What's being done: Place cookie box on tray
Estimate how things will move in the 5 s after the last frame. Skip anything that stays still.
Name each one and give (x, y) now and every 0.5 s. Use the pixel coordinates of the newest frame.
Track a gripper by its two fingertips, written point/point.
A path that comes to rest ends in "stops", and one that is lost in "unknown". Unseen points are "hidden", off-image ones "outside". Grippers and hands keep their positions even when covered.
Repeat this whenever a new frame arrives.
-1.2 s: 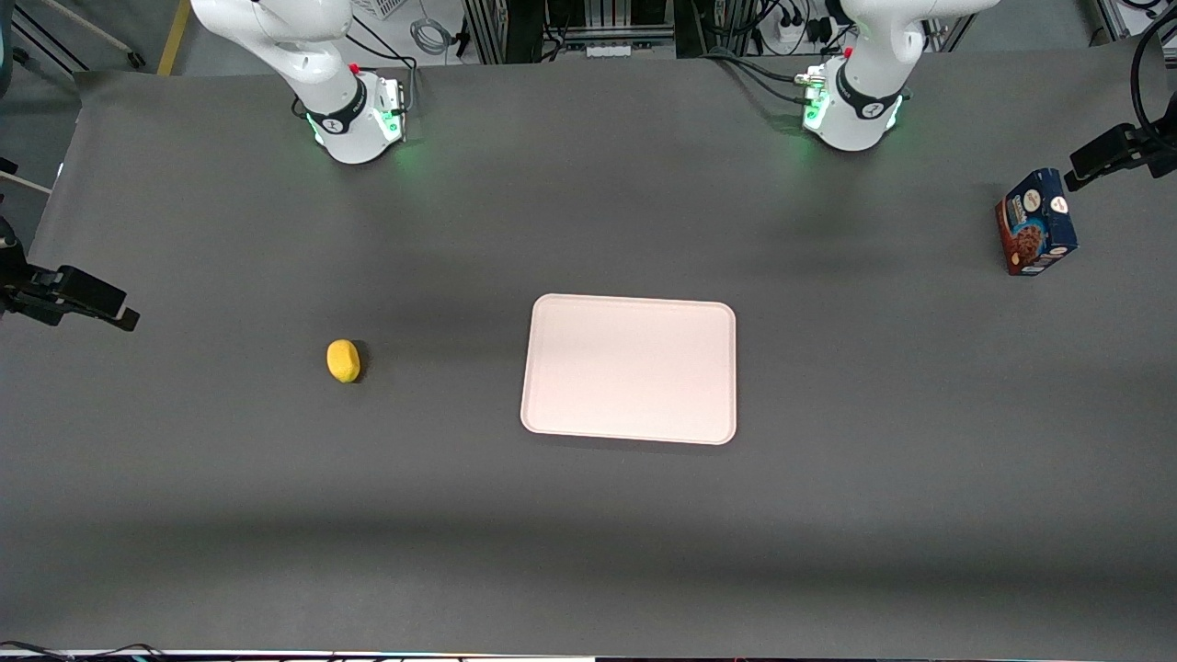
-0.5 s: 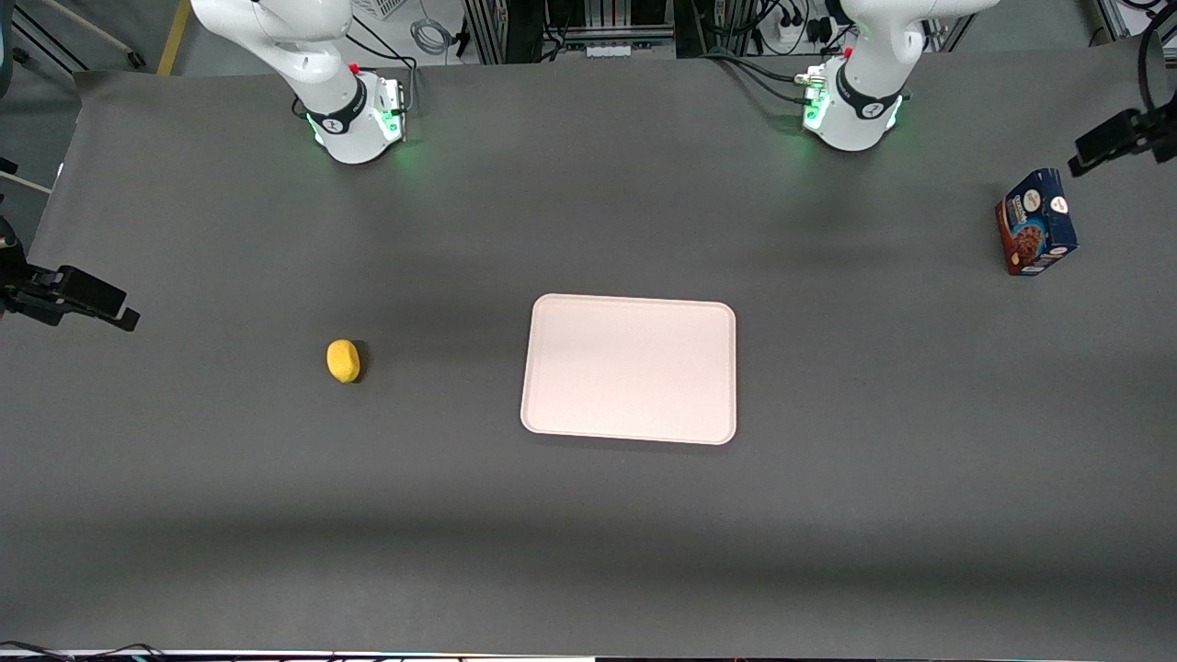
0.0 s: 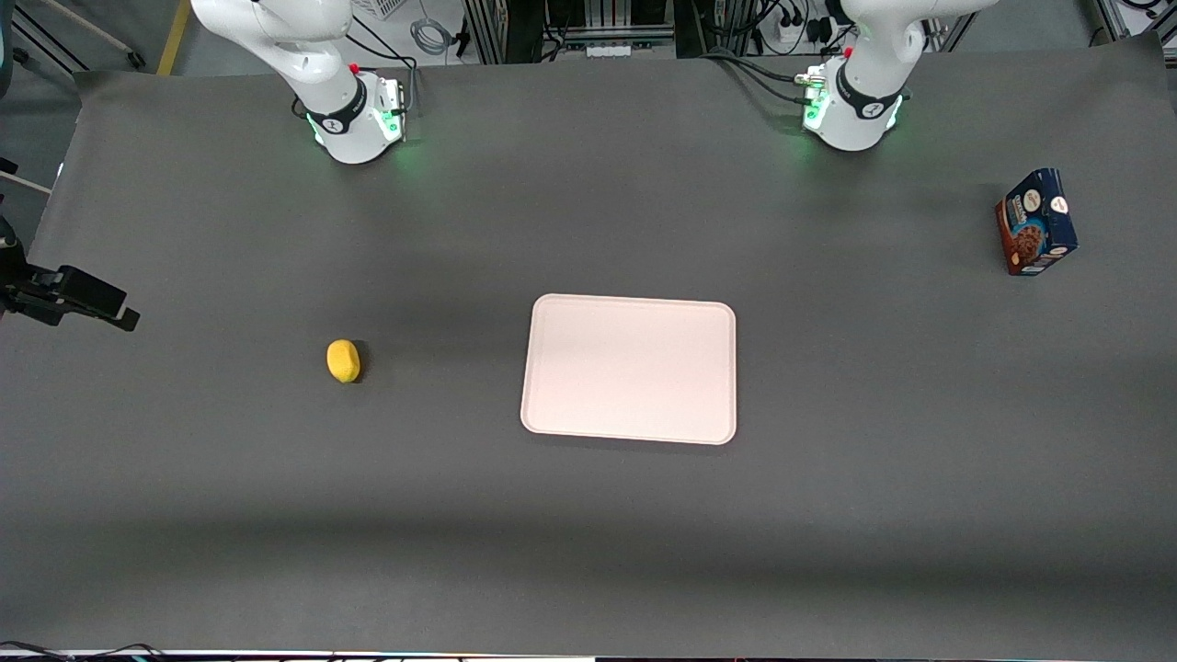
blue cookie box: (1035, 222) (1035, 222) (1035, 222) (1035, 222) (1038, 222) (1044, 222) (1091, 217) (1005, 240) (822, 291) (732, 360) (721, 370)
right gripper: outside (1100, 195)/(1103, 208) (1061, 197)/(1070, 213) (1031, 199)/(1046, 214) (1025, 199)/(1042, 211) (1033, 199)/(1049, 210) (1086, 188)/(1104, 200) (999, 214)/(1022, 224) (807, 277)/(835, 282) (719, 357)/(746, 361) (709, 366)/(736, 370)

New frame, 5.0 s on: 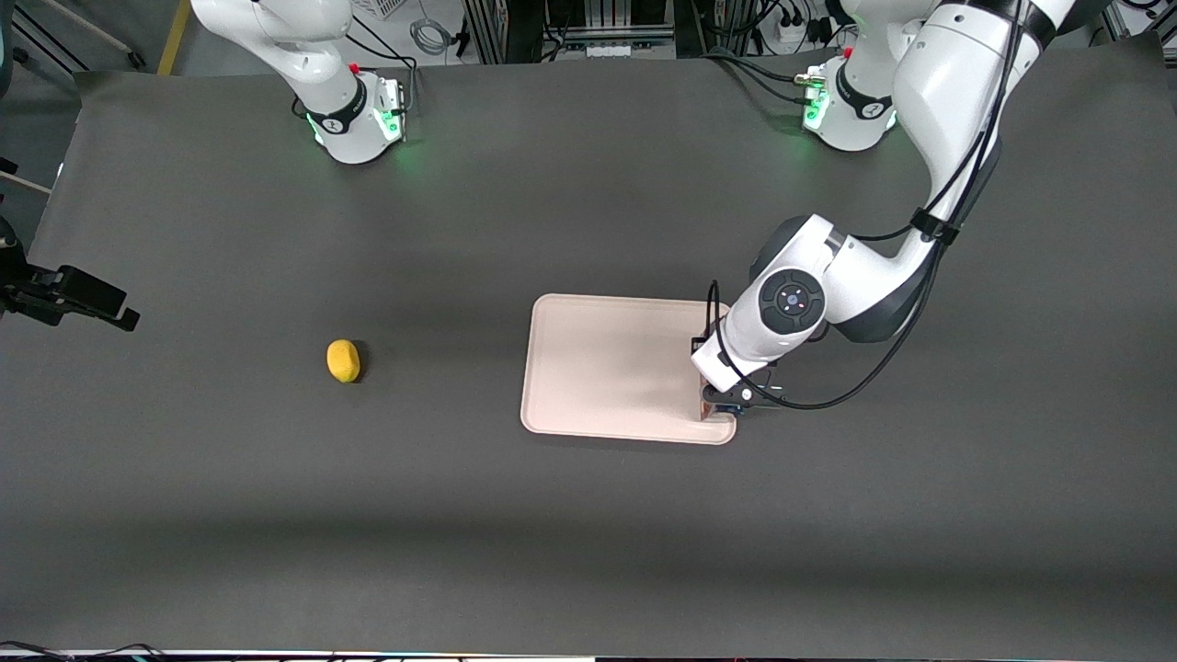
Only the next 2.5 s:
right gripper: (710, 366)/(736, 370) (702, 362)/(739, 367) (737, 332)/(763, 343) (899, 263)/(911, 284) (1021, 208)/(1025, 236) (1034, 191)/(1036, 222)

